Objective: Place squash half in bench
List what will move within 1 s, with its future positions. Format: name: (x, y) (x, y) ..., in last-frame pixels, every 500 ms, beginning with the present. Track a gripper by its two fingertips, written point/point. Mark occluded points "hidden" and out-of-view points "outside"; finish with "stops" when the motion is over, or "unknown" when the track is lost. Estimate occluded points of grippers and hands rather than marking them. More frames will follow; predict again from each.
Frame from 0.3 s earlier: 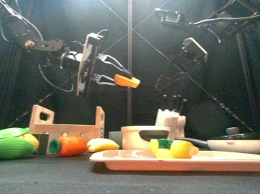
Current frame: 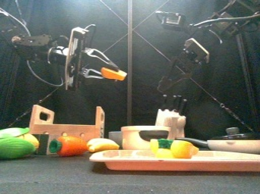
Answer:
orange squash half: (114, 74) (89, 84) (75, 109)
left gripper: (119, 70)/(116, 80) (93, 81)/(89, 89) (80, 107)/(75, 113)
right gripper: (158, 89)/(161, 91) (161, 93)/(164, 95) (162, 96)/(165, 98)

